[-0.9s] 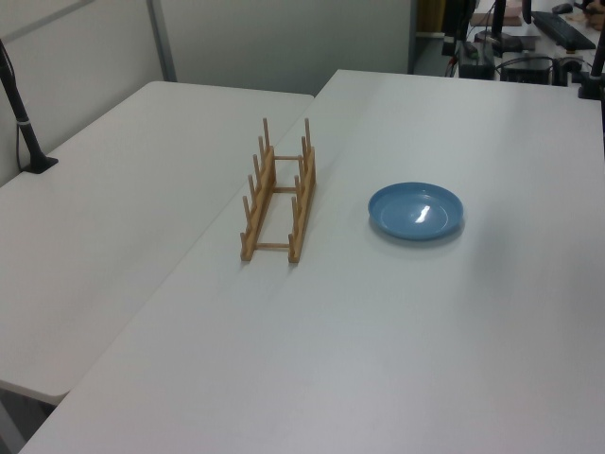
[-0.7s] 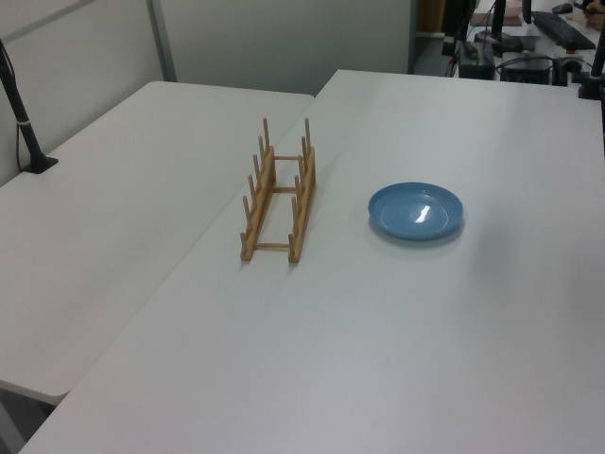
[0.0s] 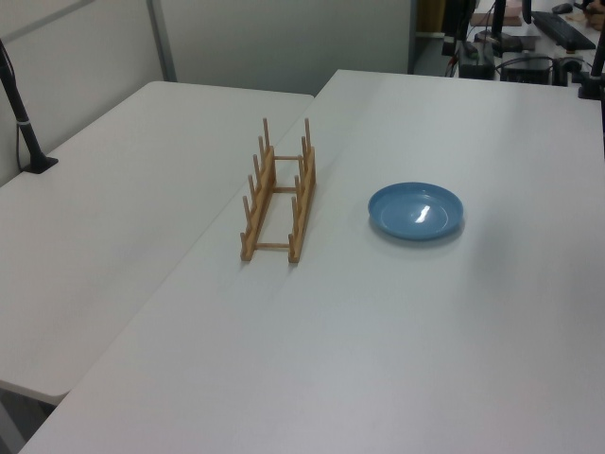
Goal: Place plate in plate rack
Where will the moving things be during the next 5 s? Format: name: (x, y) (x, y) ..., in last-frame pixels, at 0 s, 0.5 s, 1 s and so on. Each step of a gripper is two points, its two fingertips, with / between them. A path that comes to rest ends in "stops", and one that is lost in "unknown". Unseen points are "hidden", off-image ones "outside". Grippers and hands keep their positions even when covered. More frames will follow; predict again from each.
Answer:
blue plate: (416, 211) (416, 211) (416, 211) (416, 211) (416, 211) (416, 211) (415, 209) (401, 184) (380, 92) (344, 71) (313, 65)
gripper: (459, 41)/(448, 55) (461, 42)/(457, 58) (477, 66)/(485, 83) (467, 113)/(468, 130) (451, 156)/(444, 170) (435, 173)/(423, 190) (431, 190)/(428, 194) (416, 169)/(416, 171) (395, 58)/(395, 59) (365, 26)/(364, 28) (343, 35)/(341, 37)

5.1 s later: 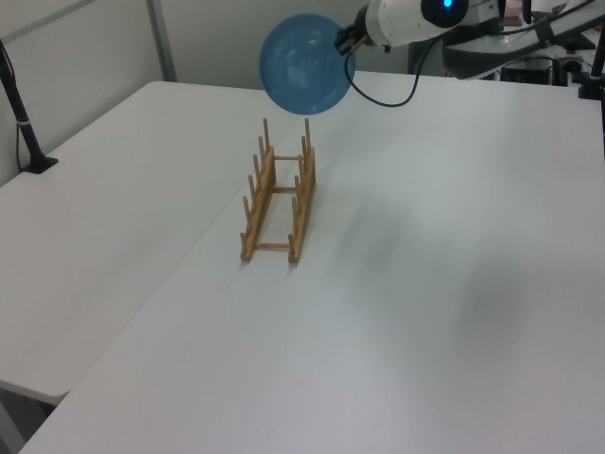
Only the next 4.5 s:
blue plate: (307, 64) (294, 64) (286, 88) (285, 102) (286, 114) (288, 122) stops
gripper: (343, 34)/(341, 35) (334, 47)/(332, 48) (327, 71)/(325, 72) (325, 84)/(323, 85) (329, 91)/(316, 97) (344, 67)/(304, 78) (367, 58)/(326, 62) (415, 58)/(374, 63) (457, 36)/(422, 47) (471, 27)/(455, 43)

